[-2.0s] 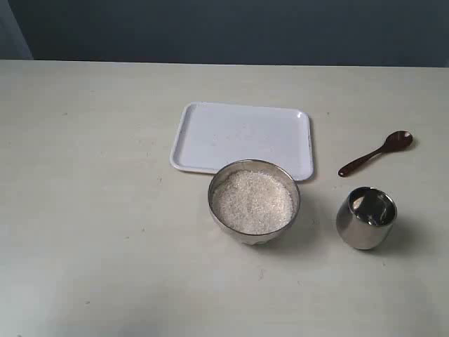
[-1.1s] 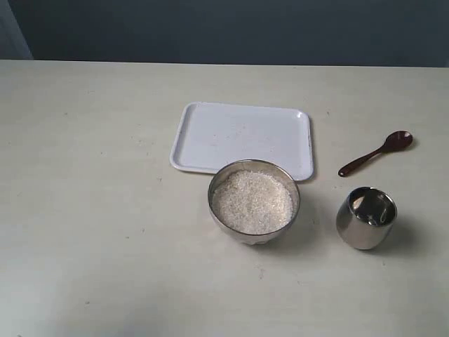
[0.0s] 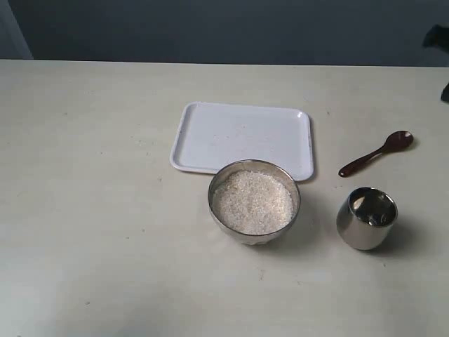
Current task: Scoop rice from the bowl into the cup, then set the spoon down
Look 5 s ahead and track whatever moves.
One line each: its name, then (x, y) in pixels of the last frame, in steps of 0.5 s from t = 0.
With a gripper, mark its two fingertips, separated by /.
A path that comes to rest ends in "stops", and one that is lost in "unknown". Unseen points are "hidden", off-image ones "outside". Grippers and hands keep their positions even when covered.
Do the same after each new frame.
dark red wooden spoon: (379, 152) (379, 152) (379, 152) (379, 152) (379, 152) (379, 152) (379, 154) (383, 146) (391, 109) (321, 81) (320, 100)
black robot gripper: (441, 98)/(445, 102) (380, 118)/(385, 122) (349, 139)/(366, 146) (348, 151)/(370, 160) (353, 165)/(370, 175) (348, 165)/(367, 176) (344, 171)/(360, 180) (360, 170)/(370, 175) (393, 141)/(405, 141) (348, 111)/(354, 103) (373, 112)/(375, 100)

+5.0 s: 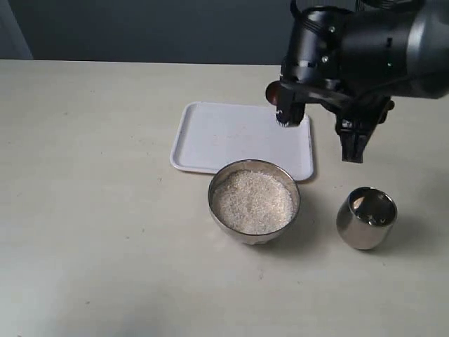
dark red wooden spoon: (320, 100) (313, 161) (302, 180) hidden hidden (287, 202) (290, 193) (292, 195) (306, 176) (301, 176) (299, 177)
black robot gripper: (373, 112)/(375, 100) (366, 168)/(367, 158) (348, 173)/(348, 164) (341, 167)/(339, 157) (340, 179)/(339, 169) (342, 193)/(341, 183) (346, 190)/(345, 180) (349, 195)/(349, 185) (367, 183)/(368, 173) (362, 185)/(364, 175) (360, 191)/(362, 181)

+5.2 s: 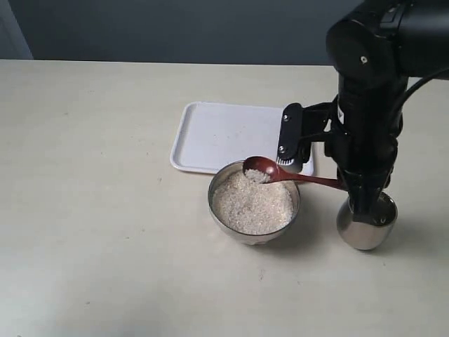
dark red wooden spoon: (299, 178) (313, 165) (328, 153) (360, 169) (400, 197) (418, 194) (427, 193) (430, 183) (429, 183) (425, 192) (427, 187)
black robot gripper: (359, 194)/(361, 184) (373, 188)/(376, 178) (387, 181)/(392, 172) outside outside outside outside outside outside outside outside

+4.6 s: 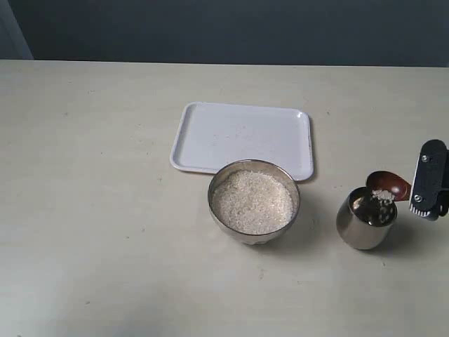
dark red wooden spoon: (425, 196) (428, 185) (426, 183) (424, 181) (401, 157) (329, 106) (270, 90) (268, 111) (267, 118) (261, 130) (256, 138)
black robot gripper: outside outside outside outside outside (373, 141)/(379, 133) (300, 122)/(305, 116) (296, 141)/(303, 136) (295, 147)/(302, 142) (289, 151)/(296, 148) (284, 142)/(299, 146)

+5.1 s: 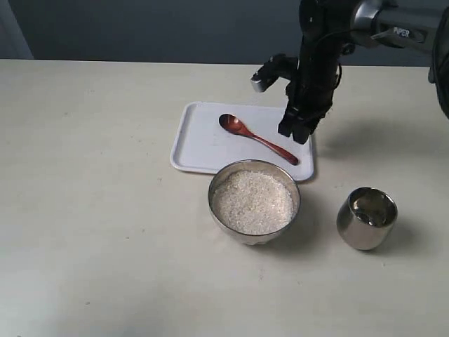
black robot gripper: (284, 136)/(302, 143) (354, 82)/(362, 79) outside outside outside outside outside outside outside outside outside

